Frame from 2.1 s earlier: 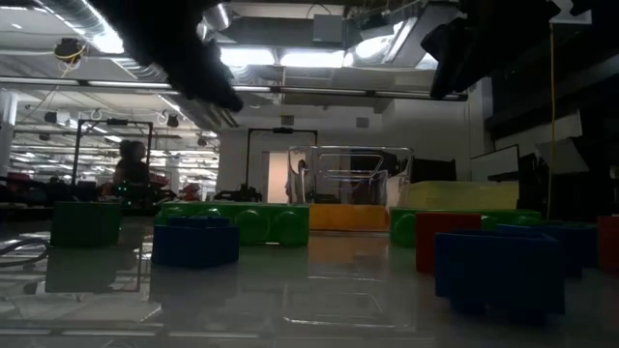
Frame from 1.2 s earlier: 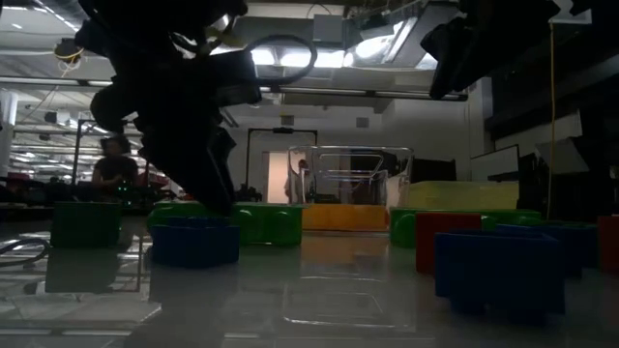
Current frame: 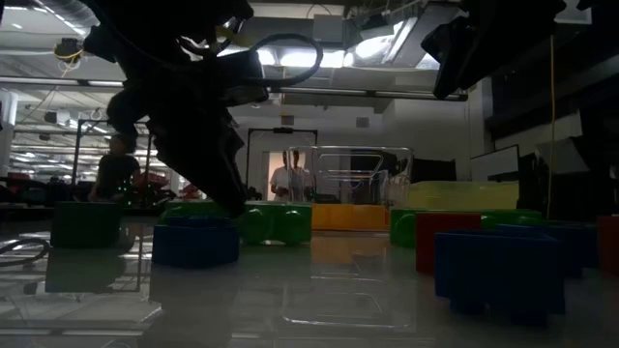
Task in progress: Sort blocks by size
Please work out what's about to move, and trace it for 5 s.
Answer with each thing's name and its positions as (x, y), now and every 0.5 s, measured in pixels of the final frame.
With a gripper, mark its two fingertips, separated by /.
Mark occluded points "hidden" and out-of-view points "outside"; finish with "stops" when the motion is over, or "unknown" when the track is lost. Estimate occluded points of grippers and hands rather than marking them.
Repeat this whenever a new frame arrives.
long green block: (237, 222) (288, 135) (324, 169) (348, 195) (352, 209) stops
long orange block: (345, 217) (345, 217) (345, 217) (340, 217) (330, 217) stops
robot's left gripper: (242, 209)/(239, 209) (288, 127)/(288, 122) (329, 75)/(332, 70) (324, 102)/(331, 96) (309, 82)/(313, 75) (271, 91)/(270, 83) (261, 78)/(256, 65) (249, 64)/(241, 46) stops
robot's right gripper: (457, 75)/(436, 85) (461, 76)/(440, 86) (479, 67)/(452, 82) (497, 54)/(468, 76) (528, 35)/(499, 69) (617, 2)/(560, 44) outside/(587, 86) outside/(612, 174) outside/(602, 180) outside outside/(613, 188)

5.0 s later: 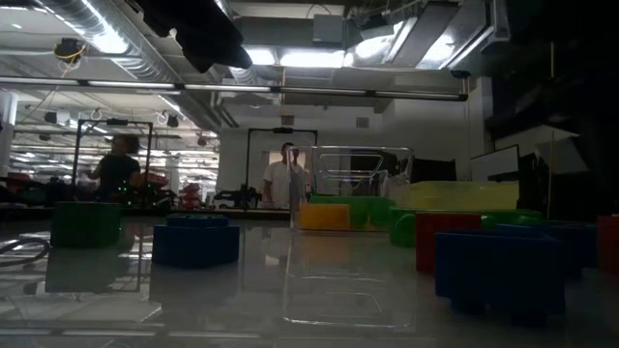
small red block: (613, 244) (613, 244) (613, 244) (613, 244) (615, 244) (589, 209) (526, 145) (476, 112) hidden hidden hidden
robot's left gripper: (247, 62)/(238, 44) (247, 63)/(238, 44) (244, 67)/(235, 49) (238, 75)/(229, 58) stops
robot's right gripper: outside/(613, 188) outside/(600, 186) outside/(592, 190) outside/(589, 230) outside/(613, 239) outside/(616, 242) (530, 132)/(506, 131) (472, 127)/(459, 120) (464, 145)/(454, 138) (514, 130)/(498, 132) (616, 186)/(555, 185)

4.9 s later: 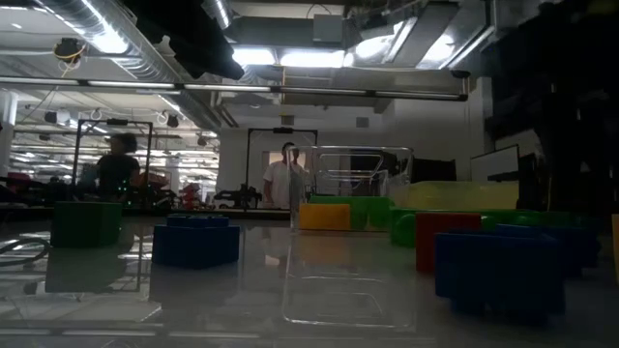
long green block: (466, 229) (466, 229) (464, 229) (461, 229) (448, 229) (438, 228) stops
small green block: (549, 226) (549, 226) (549, 226) (549, 226) (497, 176) (449, 139) hidden hidden hidden hidden hidden
robot's left gripper: (238, 74)/(229, 57) (238, 74)/(229, 56) (238, 74)/(229, 56) (238, 74)/(229, 56) (238, 74)/(229, 56) (232, 73)/(222, 52) (158, 90)/(135, 67) (118, 114)/(91, 97) (110, 181)/(82, 176) (107, 191)/(80, 188) (99, 225)/(71, 229)
robot's right gripper: outside/(562, 185) (603, 197)/(546, 192) (614, 234)/(552, 222) (584, 223)/(566, 221) (531, 135)/(519, 133) (451, 135)/(446, 130) (452, 157)/(446, 152) (452, 158)/(445, 154) (455, 152)/(443, 148) (460, 142)/(446, 139) (468, 132)/(451, 129)

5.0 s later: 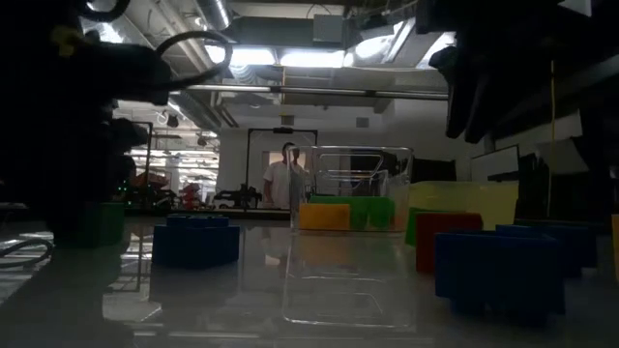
small green block: (89, 224) (123, 209) (255, 131) (371, 80) (426, 97) hidden hidden hidden hidden hidden hidden
robot's left gripper: (99, 225)/(71, 229) (107, 234)/(83, 239) (193, 184)/(180, 182) (388, 70)/(394, 65) (428, 102)/(437, 98) (442, 121)/(455, 117) (416, 95)/(426, 89) (304, 58)/(302, 47) (222, 73)/(211, 57) (221, 58)/(208, 38) (221, 58)/(208, 38)
robot's right gripper: (468, 132)/(451, 129) (491, 119)/(467, 118) (557, 104)/(517, 107) (600, 93)/(559, 92) (605, 90)/(565, 91) (609, 91)/(567, 91) (605, 92)/(564, 93) (605, 117)/(558, 123) outside outside outside

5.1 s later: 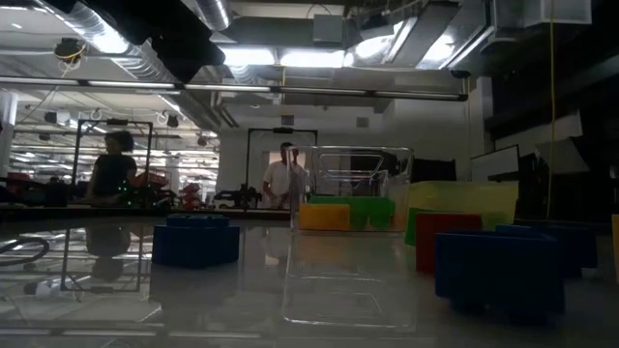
robot's left gripper: (221, 58)/(208, 39) (220, 58)/(207, 38) (194, 83)/(180, 63) (156, 75)/(133, 51) (94, 53)/(51, 19) outside outside outside outside outside (261, 93)/(245, 86)
robot's right gripper: outside outside/(585, 196) (463, 142)/(451, 134) (454, 155)/(446, 148) (457, 162)/(447, 155) (449, 163)/(441, 156) (461, 162)/(455, 163) (479, 155)/(467, 155) (502, 145)/(486, 143) (514, 128)/(497, 125) (521, 109)/(501, 111)

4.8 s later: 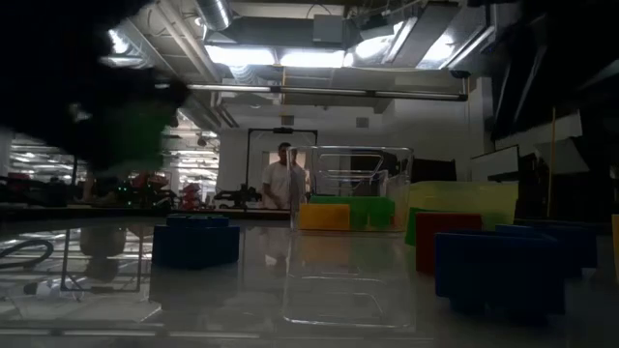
small green block: (130, 140) (301, 108) (438, 83) hidden hidden hidden hidden hidden hidden hidden hidden
small blue block: (547, 248) (547, 248) (547, 248) (547, 248) (547, 248) (547, 248) (547, 248) (544, 249) (534, 232) (496, 163) (453, 109)
robot's left gripper: (135, 167)/(95, 164) (362, 59)/(363, 55) (444, 102)/(454, 100) (433, 95)/(445, 90) (324, 63)/(320, 50) (251, 59)/(231, 36) (230, 26)/outside (211, 10)/outside (209, 15)/outside (209, 15)/outside (203, 15)/outside
robot's right gripper: (519, 115)/(501, 115) (515, 109)/(492, 107) (549, 114)/(514, 116) (591, 114)/(541, 122) (616, 61)/(540, 92) (591, 60)/(512, 101) (585, 202)/(512, 196) (542, 244)/(489, 228) (551, 257)/(517, 247) (496, 152)/(465, 151) (462, 107)/(447, 102)

